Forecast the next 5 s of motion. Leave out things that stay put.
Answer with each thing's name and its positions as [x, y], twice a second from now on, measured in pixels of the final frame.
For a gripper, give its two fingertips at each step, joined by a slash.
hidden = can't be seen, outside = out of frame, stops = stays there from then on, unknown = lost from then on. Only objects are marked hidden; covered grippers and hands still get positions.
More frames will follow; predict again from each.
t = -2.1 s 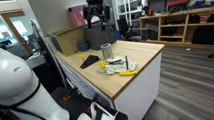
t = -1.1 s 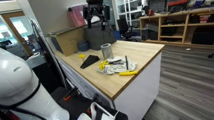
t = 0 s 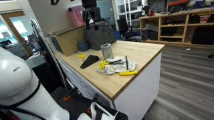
medium yellow T-handle hex key: [110, 64] [110, 64] [110, 64] [110, 64] [110, 64] [110, 64] [110, 64] [110, 64] [109, 64] [108, 66] [107, 69]
gripper: [97, 30]/[89, 30] [102, 42]/[97, 40] [104, 43]/[99, 42] [104, 51]/[102, 50] [104, 64]/[104, 63] [104, 68]/[105, 68] [108, 62]/[109, 61] [105, 63]/[107, 61] [104, 71]/[106, 69] [105, 73]/[107, 71] [98, 78]/[100, 76]

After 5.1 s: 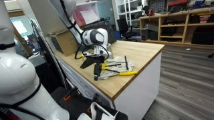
medium yellow T-handle hex key: [106, 69] [105, 70] [105, 70] [105, 70] [105, 70] [105, 71] [106, 71] [106, 67] [107, 58] [109, 60] [111, 65]
gripper: [97, 80]/[99, 78] [97, 82]/[99, 80] [103, 76]/[105, 74] [106, 71]/[108, 69] [108, 70]/[110, 68] [108, 73]/[110, 71] [109, 73]/[110, 72] [110, 68]/[110, 68] [110, 57]/[111, 57] [111, 57]/[111, 56] [109, 58]/[110, 56]

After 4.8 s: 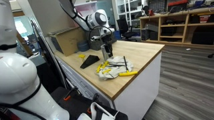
gripper: [111, 57]/[112, 56] [103, 62]/[106, 59] [101, 75]/[107, 72] [100, 76]/[106, 73] [101, 71]/[103, 68] [108, 69]/[105, 67] [112, 66]/[107, 66] [112, 70]/[107, 68] [112, 72]/[108, 69] [112, 71]/[108, 67] [110, 73]/[106, 70]

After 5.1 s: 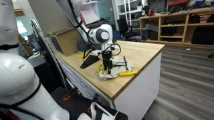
small yellow T-handle hex key: [108, 72] [108, 72] [108, 72] [109, 73] [109, 71] [108, 64] [106, 59] [100, 64] [96, 72] [96, 77] [96, 75]
gripper: [110, 73]/[106, 70] [111, 73]/[107, 70] [113, 72]/[108, 70] [111, 71]/[109, 71] [111, 70]/[110, 70] [110, 62]/[109, 61] [109, 56]/[108, 55] [101, 62]/[101, 61] [98, 72]/[98, 72] stops

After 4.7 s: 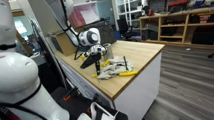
small yellow T-handle hex key: [96, 77] [96, 74] [96, 74] [96, 74] [96, 74] [96, 74] [96, 74] [96, 74] [95, 72] [94, 69] [89, 60]
gripper: [99, 75]/[99, 75] [98, 73]/[98, 72] [98, 72]/[98, 70] [98, 70]/[96, 67] [94, 68]/[89, 66] [94, 71]/[89, 68] [95, 76]/[91, 72] [95, 76]/[93, 74] [96, 75]/[96, 74] [94, 70]/[93, 69] [85, 62]/[84, 60]

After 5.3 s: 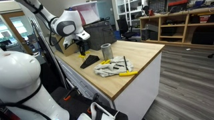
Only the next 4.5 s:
small yellow T-handle hex key: [86, 54] [89, 54] [91, 56] [92, 58] [93, 60] [93, 62] [93, 64] stops
gripper: [85, 56]/[85, 54] [88, 54]/[88, 53] [92, 58]/[92, 57] [92, 58]/[92, 57] [92, 61]/[92, 60] [93, 62]/[93, 61] [92, 64]/[93, 63] [93, 66]/[94, 62] [102, 60]/[101, 55] [98, 57]/[97, 51]

